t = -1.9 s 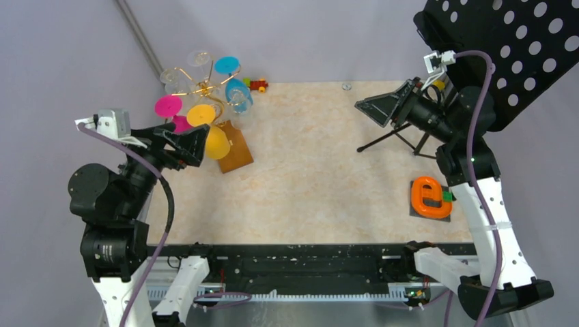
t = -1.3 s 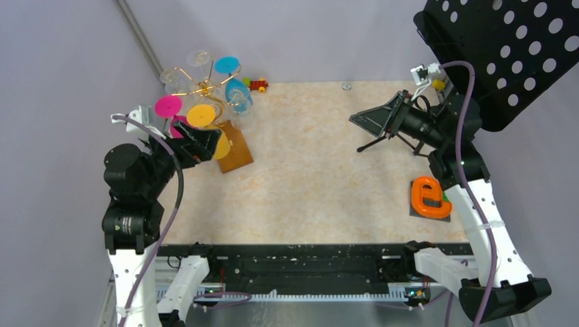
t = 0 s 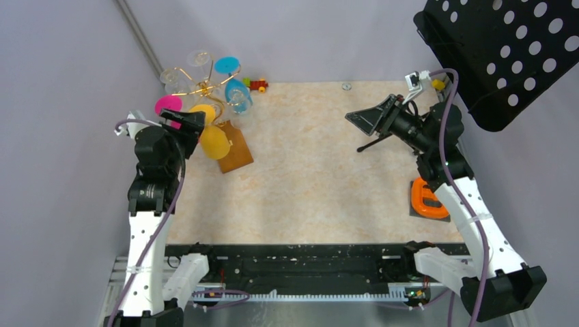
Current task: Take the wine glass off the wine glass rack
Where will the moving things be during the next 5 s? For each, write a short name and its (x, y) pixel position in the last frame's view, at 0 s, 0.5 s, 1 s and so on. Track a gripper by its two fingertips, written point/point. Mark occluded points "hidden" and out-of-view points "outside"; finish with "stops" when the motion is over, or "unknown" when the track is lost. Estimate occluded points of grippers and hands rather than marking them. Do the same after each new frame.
yellow wine glass: (211, 135) (211, 135) (202, 134) (198, 129) (196, 119) (209, 111) (221, 114) (213, 124) (227, 130) (250, 133) (266, 121)
robot's left gripper: (193, 133)/(202, 113) (196, 127)/(199, 120) (196, 121)/(196, 121) (190, 119)/(190, 119) (189, 105)/(189, 105) (204, 98)/(204, 98) (218, 98)/(218, 98) (206, 113)/(206, 113) (210, 122)/(210, 122) (239, 128)/(239, 128) (238, 109)/(238, 109)
robot's right gripper: (346, 115)/(353, 113) (347, 114)/(353, 113) (347, 114)/(354, 113) (348, 113)/(354, 113) (346, 113)/(355, 112) (346, 114)/(355, 113) (342, 117)/(351, 116) (339, 116)/(346, 117) (329, 125)/(336, 126) (307, 129)/(311, 129) (315, 123)/(316, 125)

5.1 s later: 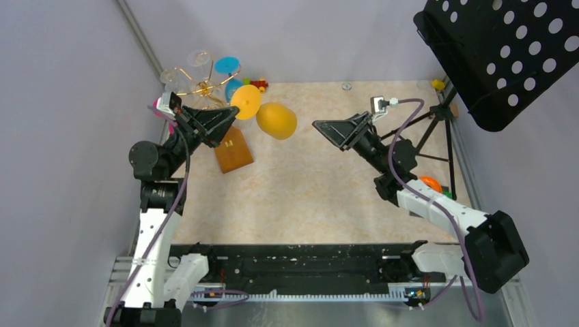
yellow wine glass: (269, 117) (270, 113) (271, 115) (272, 117) (280, 94) (303, 100) (338, 109) (344, 109) (342, 108) (339, 107) (336, 106)
robot's left gripper: (237, 107)/(237, 107) (233, 104)/(233, 104) (230, 109)/(230, 109) (238, 117)/(219, 103) (236, 130)/(236, 118) (222, 145)/(239, 138) (214, 150)/(234, 144) (216, 151)/(236, 144) (219, 154)/(238, 146) (217, 155)/(236, 146) (204, 149)/(225, 139)
robot's right gripper: (315, 121)/(313, 122) (300, 123)/(295, 122) (297, 123)/(295, 122) (294, 124)/(294, 124) (291, 103)/(292, 103) (298, 102)/(298, 102) (328, 111)/(329, 111) (335, 113)/(336, 113) (334, 109)/(335, 109) (332, 110)/(339, 109) (328, 98)/(339, 97)

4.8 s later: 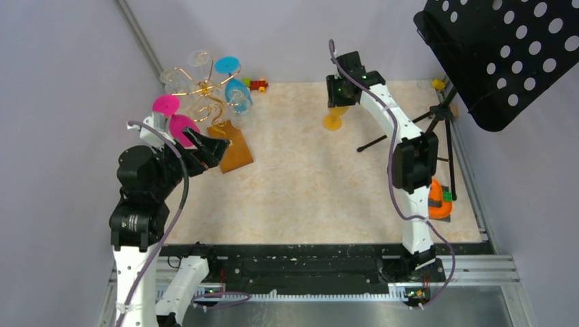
robot's left gripper: (206, 149)/(227, 140) (202, 140)/(222, 131) (218, 111)/(227, 97) (216, 105)/(226, 91) (197, 122)/(216, 111) (185, 136)/(207, 126) (177, 140)/(201, 128) stops
robot's right gripper: (329, 106)/(338, 105) (332, 95)/(339, 95) (329, 122)/(333, 122) (302, 108)/(305, 115) (265, 88)/(269, 99) (248, 85)/(252, 94) (242, 85)/(245, 92) (241, 91)/(243, 94) stops

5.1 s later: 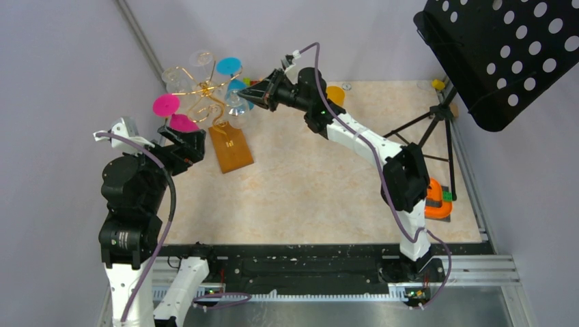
clear wine glass: (237, 110) (232, 105) (230, 100) (231, 95) (240, 97) (266, 105) (299, 97) (300, 101) (301, 110) (298, 109) (288, 105)
robot's left gripper: (179, 143)/(203, 130) (179, 143)/(203, 130) (179, 143)/(203, 130) (179, 143)/(203, 130) (181, 144)/(205, 132) (202, 142)/(223, 133) (248, 129)/(250, 119) (281, 113)/(275, 101) (292, 112)/(284, 106) (283, 106)/(282, 106) (290, 107)/(289, 107)
robot's right gripper: (237, 95)/(237, 96) (229, 94)/(229, 94) (228, 88)/(228, 88) (233, 83)/(233, 84) (244, 84)/(244, 85) (267, 94)/(267, 95) (311, 83)/(311, 83) (323, 84)/(322, 85) (324, 94)/(324, 94) (327, 96)/(327, 97) (329, 95)/(317, 108)

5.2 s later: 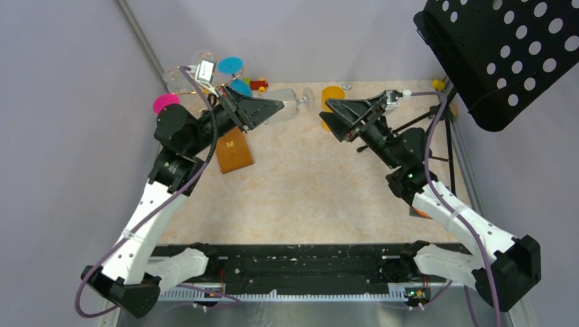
clear wine glass: (285, 104) (285, 105) (292, 107) (297, 113) (299, 115) (301, 118) stops
robot's left gripper: (282, 102)/(282, 102) (276, 122)/(277, 122) (303, 116)/(304, 116) (307, 120)/(308, 120) (310, 119)/(311, 119) (309, 126)/(310, 126) (309, 125)/(310, 125) (304, 118)/(313, 119) (295, 97)/(318, 102) (250, 64)/(277, 60) (211, 83)/(226, 64)
robot's right gripper: (327, 100)/(321, 112) (327, 133)/(335, 142) (336, 148)/(349, 155) (351, 155)/(365, 162) (353, 162)/(367, 169) (356, 165)/(368, 171) (356, 166)/(369, 173) (356, 166)/(368, 173) (352, 166)/(366, 174) (348, 164)/(360, 171) (346, 165)/(357, 172)

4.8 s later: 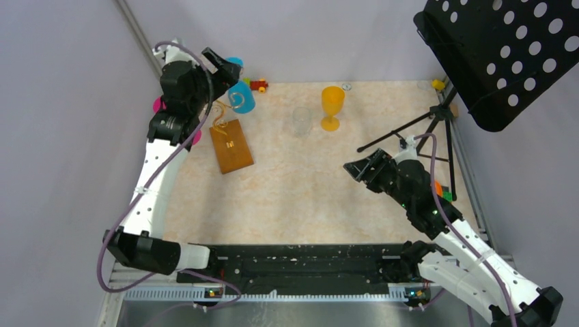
blue wine glass: (238, 88) (238, 88) (238, 88) (238, 88) (235, 87) (240, 85) (239, 86) (230, 82) (225, 75) (241, 65) (252, 56)
robot's left gripper: (220, 81)/(239, 66) (209, 72)/(216, 59) (216, 77)/(222, 65) (221, 72)/(223, 65) (225, 66)/(225, 66) (232, 63)/(232, 63) (231, 67)/(231, 67) (219, 65)/(219, 65) (214, 56)/(214, 56) (226, 48)/(226, 48) (241, 43)/(241, 43)

